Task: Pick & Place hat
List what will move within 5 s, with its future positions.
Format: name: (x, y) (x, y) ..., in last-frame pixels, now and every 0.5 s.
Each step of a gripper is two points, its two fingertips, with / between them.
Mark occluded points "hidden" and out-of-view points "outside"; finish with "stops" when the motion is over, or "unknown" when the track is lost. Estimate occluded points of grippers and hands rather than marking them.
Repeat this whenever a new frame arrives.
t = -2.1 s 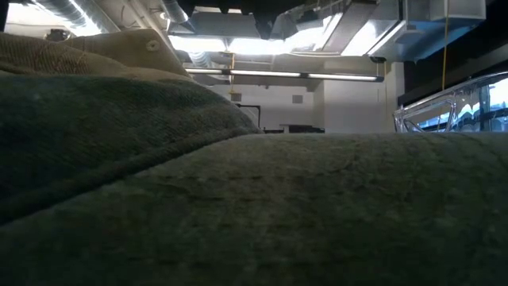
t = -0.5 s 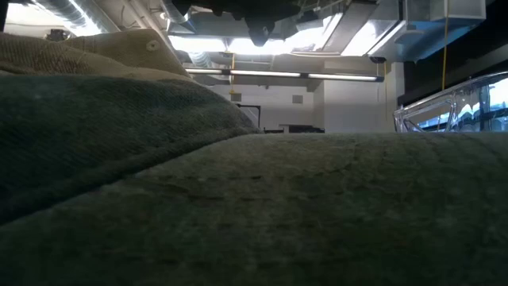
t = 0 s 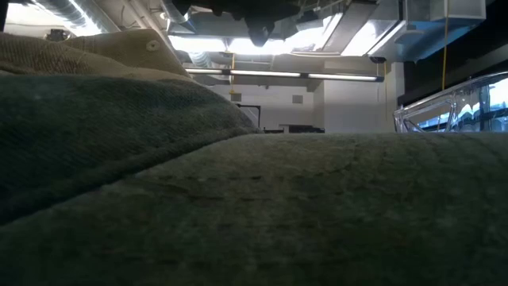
robot's left gripper: (299, 11)/outside (298, 11)/(296, 0) (298, 11)/(297, 1) (299, 11)/(296, 1) (278, 11)/(276, 1) (214, 20)/(212, 10) (184, 49)/(183, 41) (190, 63)/(191, 58) (160, 87)/(166, 76) (114, 87)/(130, 76) (67, 123)/(89, 114)
robot's right gripper: outside outside outside outside outside outside (309, 4)/(296, 36) (282, 67)/(278, 85) (275, 84)/(274, 97) stops

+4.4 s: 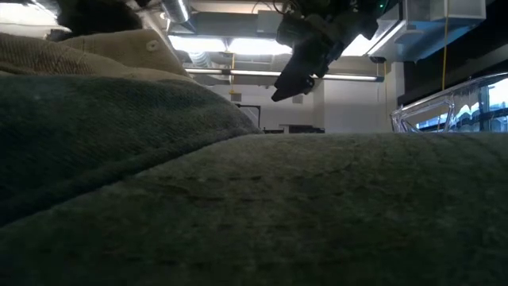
dark green baseball cap: hidden hidden hidden hidden hidden hidden (167, 52) (182, 54) (176, 53) (165, 48) (178, 38)
robot's left gripper: (117, 87)/(132, 75) (70, 120)/(92, 111) (56, 128)/(79, 120) (68, 138)/(90, 129) (70, 148)/(79, 145) (122, 111)/(123, 111) (192, 20)/(192, 20) outside outside outside outside
robot's right gripper: (277, 87)/(275, 98) (277, 86)/(274, 98) (277, 86)/(274, 98) (277, 86)/(274, 97) (275, 84)/(272, 96) (275, 84)/(272, 96) (252, 30)/(251, 45) outside (244, 7)/(234, 36) (240, 34)/(232, 71) (259, 13)/(244, 60)

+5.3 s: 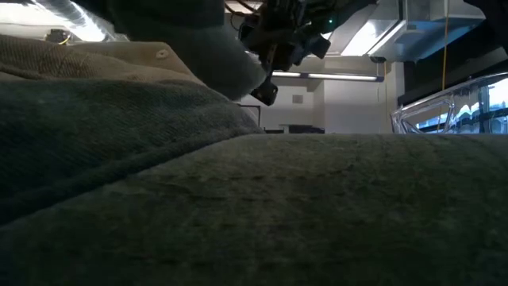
dark green baseball cap: (175, 25) (187, 25) (204, 36) (229, 35) hidden hidden hidden hidden hidden hidden hidden
robot's right gripper: (247, 44)/(239, 84) outside/(250, 46) (255, 24)/(250, 40) (272, 18)/(272, 20) outside outside outside outside outside outside outside

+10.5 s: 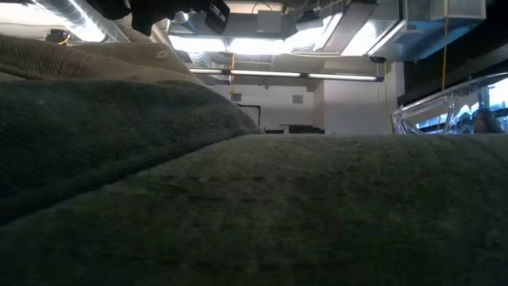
dark green baseball cap: hidden (262, 2) (313, 4) (343, 3) hidden hidden hidden hidden hidden hidden hidden
robot's left gripper: outside outside outside (234, 9)/outside (242, 3)/outside outside outside (251, 0)/outside stops

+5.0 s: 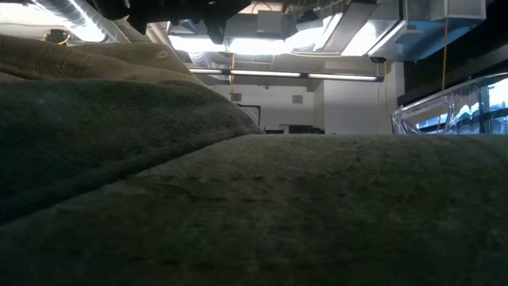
robot's left gripper: (251, 1)/outside (251, 1)/outside (251, 1)/outside (251, 1)/outside (252, 5)/outside (252, 5)/outside (252, 4)/outside (252, 7)/outside (252, 8)/outside (249, 21)/(247, 10) (246, 33)/(243, 22)

